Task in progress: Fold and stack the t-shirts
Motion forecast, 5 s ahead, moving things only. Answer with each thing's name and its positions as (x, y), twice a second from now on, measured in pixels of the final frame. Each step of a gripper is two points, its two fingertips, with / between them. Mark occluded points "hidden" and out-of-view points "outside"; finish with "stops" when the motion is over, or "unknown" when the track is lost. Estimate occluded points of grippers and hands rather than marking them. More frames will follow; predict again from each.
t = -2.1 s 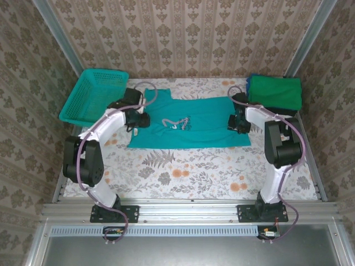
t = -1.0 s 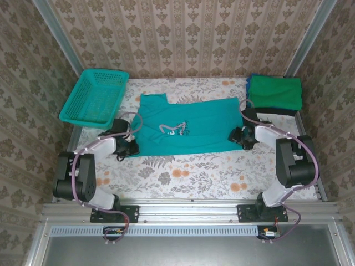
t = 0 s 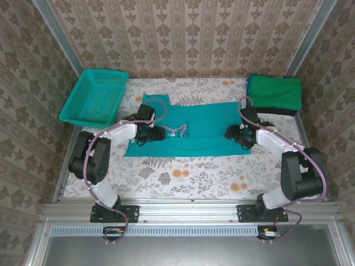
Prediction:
teal t-shirt: (188, 129) (188, 129) (188, 129) (188, 129) (188, 129) (188, 129) (186, 131) (183, 134) (180, 136) stops
robot's left gripper: (151, 138)/(162, 137) (155, 138)/(160, 138) (152, 145)/(162, 144) (156, 140)/(160, 140) (162, 128)/(162, 128) (159, 127)/(169, 129) (136, 135)/(155, 137) (127, 159)/(145, 155) (130, 144)/(149, 141) (159, 131)/(165, 131) (154, 130)/(162, 130)
robot's right gripper: (228, 135)/(240, 141) (227, 136)/(239, 141) (227, 138)/(238, 143) (226, 137)/(238, 142) (226, 137)/(238, 142) (226, 137)/(238, 141) (215, 138)/(228, 141) (226, 144)/(239, 148) (227, 145)/(239, 150) (227, 142)/(239, 146) (227, 142)/(239, 146)

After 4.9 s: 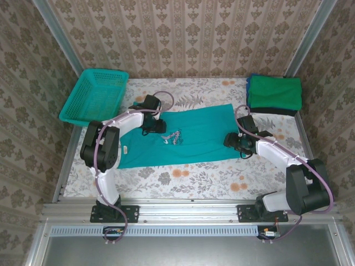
teal t-shirt: (180, 136) (181, 136) (182, 135) (182, 135) (182, 135) (182, 135) (182, 136) (182, 138) (182, 139) (182, 142) (183, 144)
robot's left gripper: (156, 130)/(163, 130) (157, 132)/(160, 132) (163, 125)/(167, 126) (145, 118)/(156, 119) (141, 104)/(152, 104) (141, 105)/(148, 105) (146, 105)/(146, 105) (142, 94)/(143, 94) (136, 121)/(136, 121) (139, 136)/(139, 136) (139, 145)/(139, 145)
robot's right gripper: (227, 142)/(239, 147) (227, 143)/(239, 147) (226, 142)/(239, 147) (226, 118)/(238, 123) (225, 108)/(237, 111) (226, 107)/(237, 110) (231, 107)/(233, 107) (234, 102)/(234, 102) (237, 118)/(237, 119) (237, 125)/(237, 125) (237, 129)/(238, 129)

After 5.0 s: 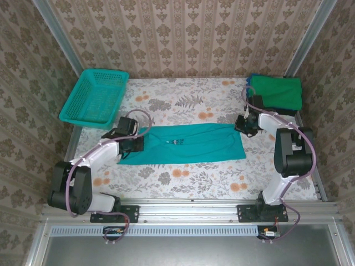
robot's left gripper: (139, 145)/(139, 145) (139, 150)/(139, 150) (139, 150)/(139, 150) (138, 118)/(138, 118) (134, 143)/(134, 143) (135, 148)/(135, 148) (136, 153)/(137, 153) stops
robot's right gripper: (237, 129)/(239, 129) (236, 128)/(243, 131) (236, 122)/(236, 122) (233, 103)/(233, 103) (237, 124)/(237, 124) (238, 126)/(244, 128) (227, 125)/(234, 127) (234, 137)/(239, 139) (230, 138)/(237, 139) (236, 145)/(242, 146) (240, 146)/(241, 146)

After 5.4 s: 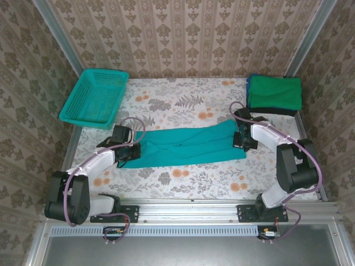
teal t-shirt: (183, 146) (183, 146) (184, 146) (184, 146) (184, 146) (184, 146) (183, 142) (183, 139) stops
robot's left gripper: (137, 153)/(138, 153) (138, 153)/(138, 153) (138, 153)/(138, 153) (138, 154)/(138, 154) (138, 154)/(138, 154) (138, 154)/(138, 154) (137, 119)/(137, 119) (134, 110)/(134, 110) (137, 117)/(137, 117) stops
robot's right gripper: (243, 146)/(244, 146) (241, 147)/(247, 148) (235, 127)/(241, 128) (233, 124)/(238, 126) (230, 122)/(235, 122) (232, 124)/(233, 124) (234, 111)/(234, 111) (236, 104)/(237, 105) (231, 111)/(239, 113) (228, 117)/(235, 119) (228, 114)/(233, 115)

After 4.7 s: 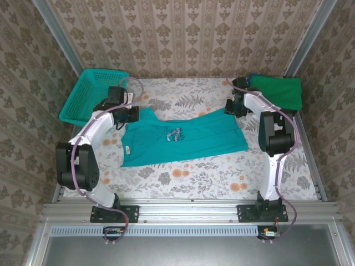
teal t-shirt: (183, 137) (183, 137) (183, 137) (183, 137) (181, 135) (181, 127) (181, 128) (181, 127) (181, 129) (182, 134) (181, 139)
robot's left gripper: (136, 116)/(137, 116) (135, 116)/(136, 116) (135, 117)/(136, 117) (134, 117)/(135, 117) (134, 112)/(134, 112) (137, 100)/(137, 99) (139, 101)/(139, 101) (140, 97)/(140, 97) (141, 101)/(141, 101) (143, 106)/(144, 106) (144, 110)/(144, 110)
robot's right gripper: (228, 112)/(234, 114) (227, 114)/(233, 115) (227, 114)/(233, 115) (228, 115)/(230, 115) (229, 107)/(230, 107) (231, 103)/(233, 103) (231, 102)/(232, 102) (229, 94)/(232, 95) (228, 119)/(234, 120) (228, 143)/(235, 144) (229, 139)/(237, 140)

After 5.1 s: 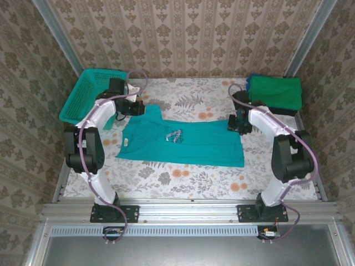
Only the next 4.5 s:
robot's left gripper: (144, 111)/(144, 111) (143, 112)/(143, 112) (143, 112)/(143, 112) (143, 112)/(143, 112) (140, 90)/(140, 90) (142, 99)/(142, 99) (138, 135)/(138, 135) (136, 143)/(137, 143) stops
robot's right gripper: (231, 130)/(238, 131) (230, 127)/(238, 128) (232, 127)/(236, 128) (234, 127)/(234, 127) (237, 105)/(238, 105) (237, 105)/(237, 106) (240, 132)/(240, 132) (240, 138)/(240, 138) (234, 128)/(239, 130) (228, 134)/(235, 136)

